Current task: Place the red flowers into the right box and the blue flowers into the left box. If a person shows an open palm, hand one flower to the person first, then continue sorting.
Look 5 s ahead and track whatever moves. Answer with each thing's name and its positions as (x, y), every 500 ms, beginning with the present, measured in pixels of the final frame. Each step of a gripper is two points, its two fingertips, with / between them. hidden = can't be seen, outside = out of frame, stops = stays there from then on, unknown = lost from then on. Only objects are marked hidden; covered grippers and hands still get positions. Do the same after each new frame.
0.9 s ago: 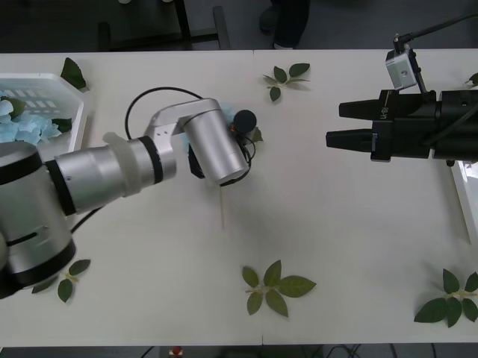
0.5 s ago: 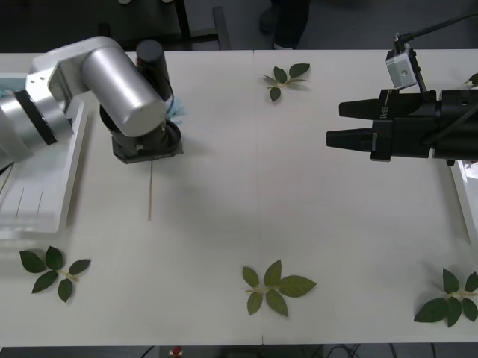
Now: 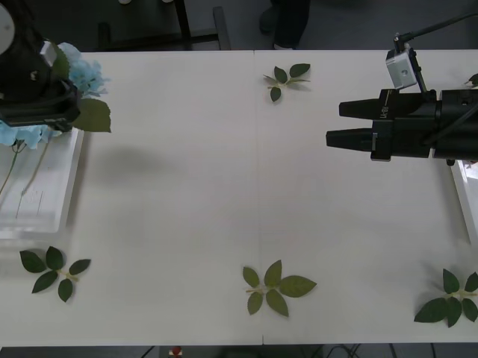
blue flower with stem: (67, 103) (9, 95) (4, 121) (4, 127) stops
robot's left gripper: (63, 126)/(62, 126) outside outside outside (12, 162)/outside outside (15, 125)/outside (122, 134)/(120, 112) (215, 134)/(214, 118) (220, 139)/(223, 123) (189, 144)/(195, 126)

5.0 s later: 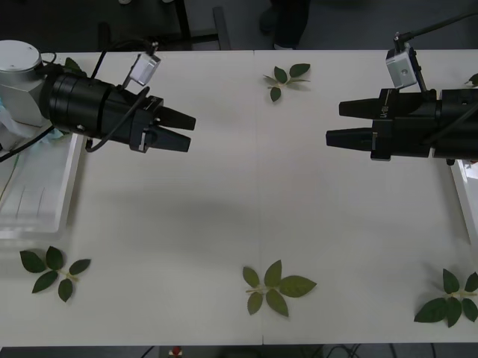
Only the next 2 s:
robot's left gripper: (189, 144)/(195, 126) (177, 143)/(184, 124) (194, 188)/(199, 149) (205, 219)/(204, 176) (196, 214)/(194, 171)

